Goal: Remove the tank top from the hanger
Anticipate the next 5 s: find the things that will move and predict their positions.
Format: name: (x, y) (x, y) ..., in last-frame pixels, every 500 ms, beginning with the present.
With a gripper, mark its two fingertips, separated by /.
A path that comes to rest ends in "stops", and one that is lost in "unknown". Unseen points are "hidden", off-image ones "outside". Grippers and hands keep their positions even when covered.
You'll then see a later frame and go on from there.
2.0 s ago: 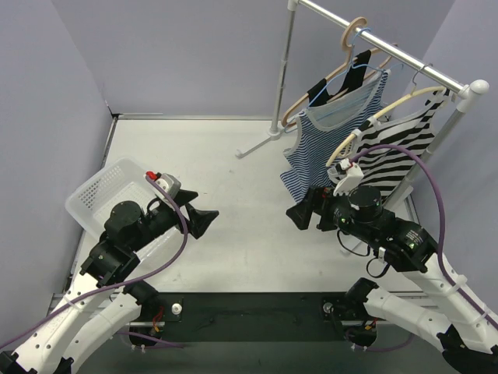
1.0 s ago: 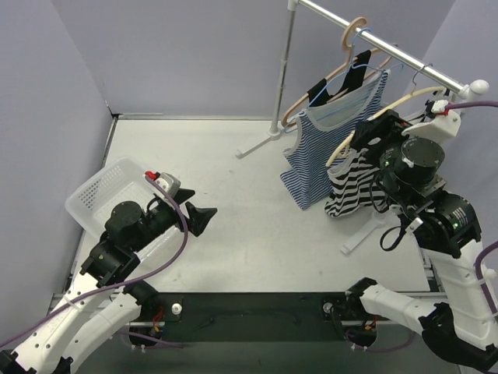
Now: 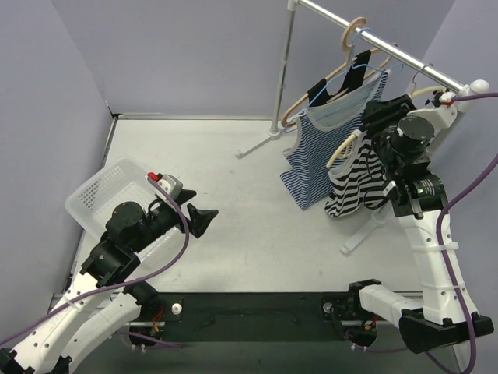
black-and-white striped tank top: (385, 158) (386, 146) (370, 154) (348, 169) (324, 181) (310, 185) (298, 196) (288, 205) (282, 216) (276, 221) (273, 225)
cream hanger with metal hook: (391, 118) (387, 108) (370, 119) (343, 138) (313, 154) (286, 154) (278, 159) (275, 172) (276, 184) (270, 188) (265, 192)
robot's left gripper: (195, 193)/(218, 210) (197, 193)/(218, 211) (207, 188)/(226, 209) (213, 168)/(230, 193) (225, 172)/(236, 193) (229, 178)/(240, 201) (235, 193)/(235, 194) (223, 207)/(224, 210) (217, 217)/(219, 220) (213, 217)/(214, 220) (211, 221)/(212, 224)
robot's right gripper: (372, 103)/(379, 111) (370, 99)/(371, 100) (364, 105)/(365, 106) (337, 120)/(338, 121) (294, 150)/(295, 151) (262, 146)/(263, 147) (252, 151)/(253, 152) (259, 166)/(275, 166) (272, 173)/(289, 164) (257, 166)/(271, 159) (263, 159)/(265, 158)

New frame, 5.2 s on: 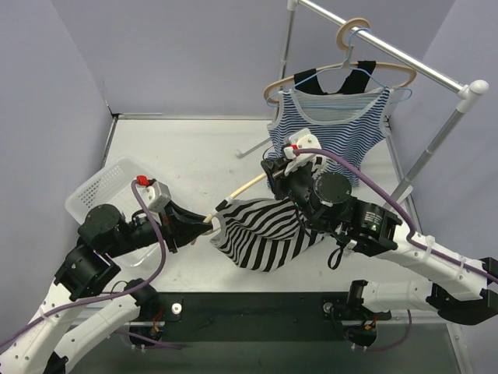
black-and-white striped tank top: (272, 226) (270, 221) (256, 215) (248, 215) (247, 217) (247, 218) (246, 221) (245, 222) (247, 221) (252, 222) (254, 230)
cream hanger with metal hook: (264, 193) (262, 182) (250, 174) (245, 177) (247, 181) (248, 184) (246, 190) (245, 191) (259, 194) (282, 194) (271, 190)
robot's left gripper: (211, 222)/(212, 224) (181, 200)/(195, 220) (171, 189)/(188, 206) (179, 185)/(196, 200) (190, 183)/(204, 195) (193, 186)/(207, 197) (198, 181)/(214, 194) (199, 177)/(213, 188) (212, 185)/(212, 185) (198, 182)/(198, 182) (200, 200)/(200, 200)
robot's right gripper: (264, 161)/(264, 161) (274, 151)/(275, 150) (254, 134)/(255, 134) (253, 151)/(254, 151) (262, 158)/(262, 158) (264, 158)/(265, 158) (264, 171)/(265, 171) (263, 173)/(264, 173) (269, 173)/(270, 173) (328, 175)/(328, 175) (296, 166)/(297, 165)

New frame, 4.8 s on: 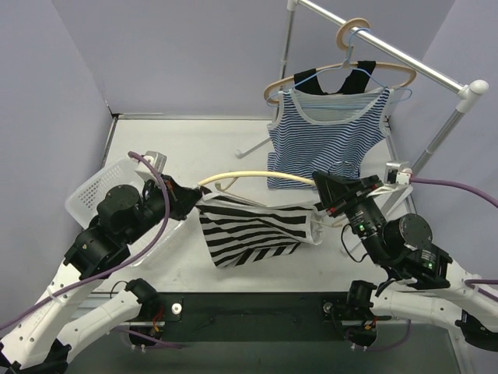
black-and-white striped tank top: (257, 228) (251, 232) (251, 235) (247, 236) (247, 238) (247, 233) (244, 219) (197, 191) (131, 192) (128, 210) (137, 215)
cream hanger with metal hook: (286, 193) (252, 186) (275, 208) (305, 243) (312, 238) (310, 238) (305, 238) (281, 246) (255, 253) (242, 260) (245, 253)
robot's left gripper: (201, 192)/(201, 192) (198, 204)/(198, 204) (197, 192)/(197, 192) (215, 207)/(232, 212) (222, 211)/(245, 224) (240, 233)/(258, 250) (243, 228)/(244, 228) (181, 136)/(183, 136) (114, 171)/(116, 170) (122, 202)/(123, 201) (116, 206)/(137, 191)
robot's right gripper: (314, 172)/(315, 171) (270, 155)/(271, 154) (289, 164)/(289, 164) (320, 201)/(320, 200) (328, 202)/(328, 201) (328, 200)/(329, 199) (323, 200)/(324, 199) (292, 211)/(292, 210) (267, 215)/(268, 215) (251, 223)/(251, 222) (251, 219)/(251, 219)

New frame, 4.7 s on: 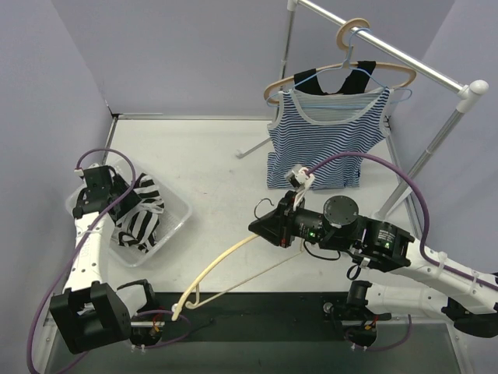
cream hanger with metal hook: (243, 261) (247, 245) (251, 232) (255, 220) (258, 209) (277, 183) (331, 138) (371, 104) (379, 105) (375, 106) (380, 104)
robot's left gripper: (121, 213)/(137, 200) (129, 183)/(152, 172) (207, 198)/(218, 213) (220, 217)/(225, 228) (220, 217)/(222, 219) (246, 194)/(249, 197) (301, 146)/(304, 149) (340, 117)/(344, 120) (351, 123)/(354, 125) (294, 136)/(315, 150) (199, 183)/(224, 198)
robot's right gripper: (250, 226)/(250, 225) (252, 214)/(253, 214) (267, 196)/(268, 196) (263, 192)/(263, 192) (259, 199)/(276, 192) (265, 255)/(274, 232) (284, 275)/(287, 248) (294, 278)/(297, 251) (301, 276)/(306, 250) (302, 255)/(312, 232) (267, 173)/(290, 157)

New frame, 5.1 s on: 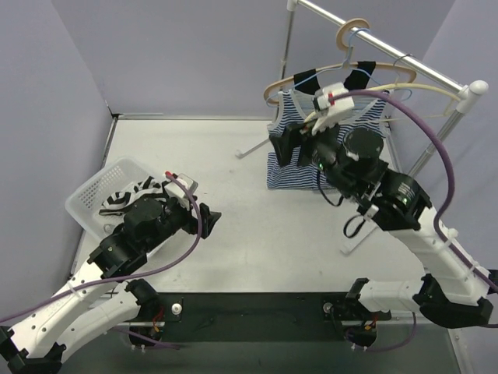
robot's left gripper: (196, 197)/(220, 213) (199, 206)/(221, 222) (194, 205)/(216, 221) (192, 204)/(215, 219) (185, 200)/(209, 214) stops
robot's right gripper: (273, 136)/(296, 126) (320, 71)/(338, 70) (330, 69)/(342, 68) (341, 59)/(352, 59) (346, 55)/(351, 55) (347, 47)/(347, 47) (343, 44)/(353, 44) (344, 43)/(352, 43) (339, 45)/(348, 45) (344, 43)/(346, 43) (345, 44)/(346, 44)

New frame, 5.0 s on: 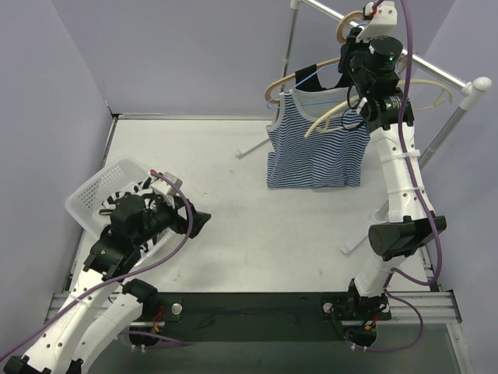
cream hanger with metal hook: (381, 102) (377, 107) (365, 115) (346, 134) (369, 114) (394, 98) (405, 104) (413, 107) (408, 108) (410, 114) (413, 112)
blue striped tank top: (324, 138) (323, 137) (314, 143) (290, 161) (306, 158) (324, 151) (319, 150) (304, 159) (281, 195) (267, 205) (257, 200)
blue wire hanger: (340, 79) (341, 78) (326, 89) (304, 110) (332, 99) (355, 88) (345, 91) (319, 109) (280, 154) (255, 166) (241, 164)
wooden hanger: (338, 66) (334, 70) (324, 77) (294, 96) (300, 91) (317, 81) (316, 82) (316, 85) (313, 86) stops
black tank top: (328, 115) (324, 118) (314, 123) (285, 138) (292, 135) (308, 127) (307, 127) (304, 130) (297, 138) stops
white clothes rack: (364, 115) (361, 118) (353, 122) (332, 131) (339, 123) (350, 115) stops
robot's left gripper: (188, 201)/(210, 215) (187, 199)/(209, 213) (187, 198)/(209, 212) (189, 193)/(209, 209) (187, 192)/(208, 207) (187, 192)/(208, 207) (189, 191)/(211, 204) (193, 175)/(213, 191) (199, 180)/(216, 200) (203, 210)/(210, 240) (198, 202)/(210, 231)
robot's right gripper: (345, 44)/(346, 44) (352, 42)/(353, 42) (321, 55)/(322, 55) (291, 84)/(292, 84) (352, 54)/(353, 54) (381, 41)/(383, 41) (352, 53)/(353, 53) (329, 73)/(330, 72) (284, 130)/(285, 130) (261, 121)/(262, 121) (249, 116)/(251, 116)

